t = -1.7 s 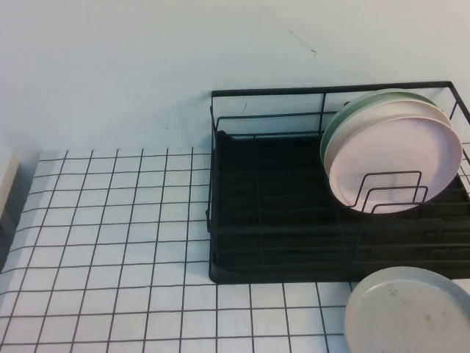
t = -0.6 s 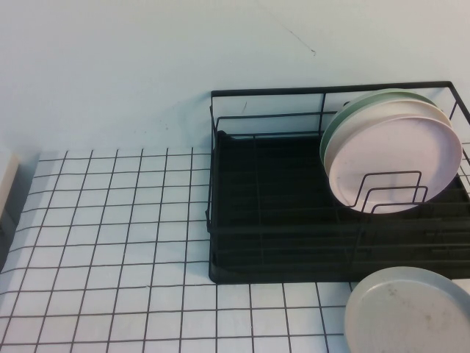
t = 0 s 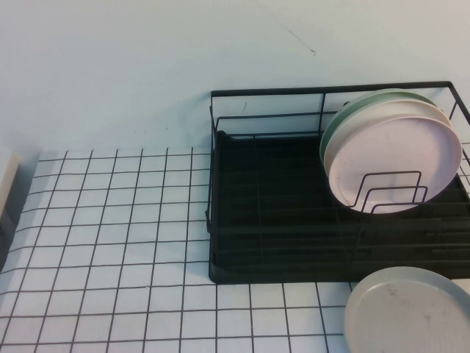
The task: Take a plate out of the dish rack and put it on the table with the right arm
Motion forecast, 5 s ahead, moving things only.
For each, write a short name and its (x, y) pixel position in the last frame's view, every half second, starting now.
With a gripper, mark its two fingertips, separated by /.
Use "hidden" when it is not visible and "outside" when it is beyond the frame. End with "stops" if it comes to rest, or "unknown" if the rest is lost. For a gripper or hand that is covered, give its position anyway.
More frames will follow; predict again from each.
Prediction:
pink plate: (395, 165) (395, 165) (395, 165) (395, 165) (395, 165) (395, 164) (399, 144) (423, 101) (430, 236) (422, 311) (420, 319)
right gripper: outside outside outside outside (431, 149)/(441, 107) (424, 137)/(431, 114) (427, 129)/(429, 121) outside outside outside outside

